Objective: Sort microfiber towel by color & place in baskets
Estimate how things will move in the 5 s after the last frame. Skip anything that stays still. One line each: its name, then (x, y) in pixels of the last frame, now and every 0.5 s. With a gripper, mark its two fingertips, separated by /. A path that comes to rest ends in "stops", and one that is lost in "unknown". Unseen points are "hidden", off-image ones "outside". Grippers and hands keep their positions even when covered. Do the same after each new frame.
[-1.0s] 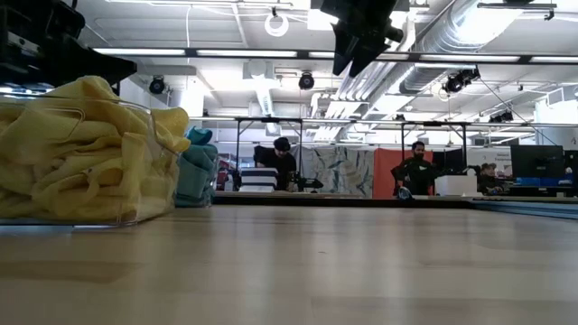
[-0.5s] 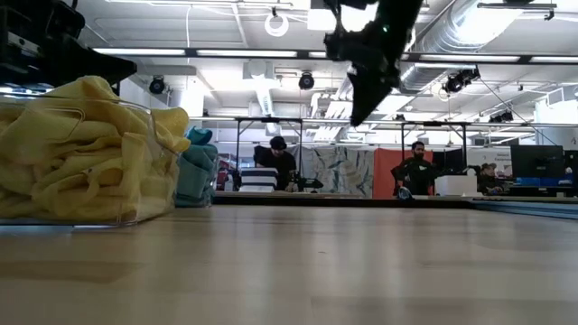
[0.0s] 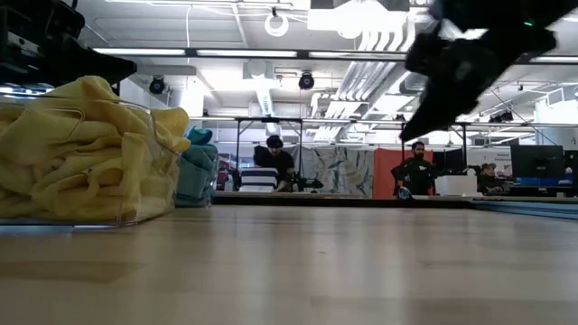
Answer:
robot's right gripper: (397, 140)/(397, 140) (438, 115)/(438, 115) (469, 93)/(469, 93) (479, 96)/(479, 96) (480, 109)/(480, 109) stops

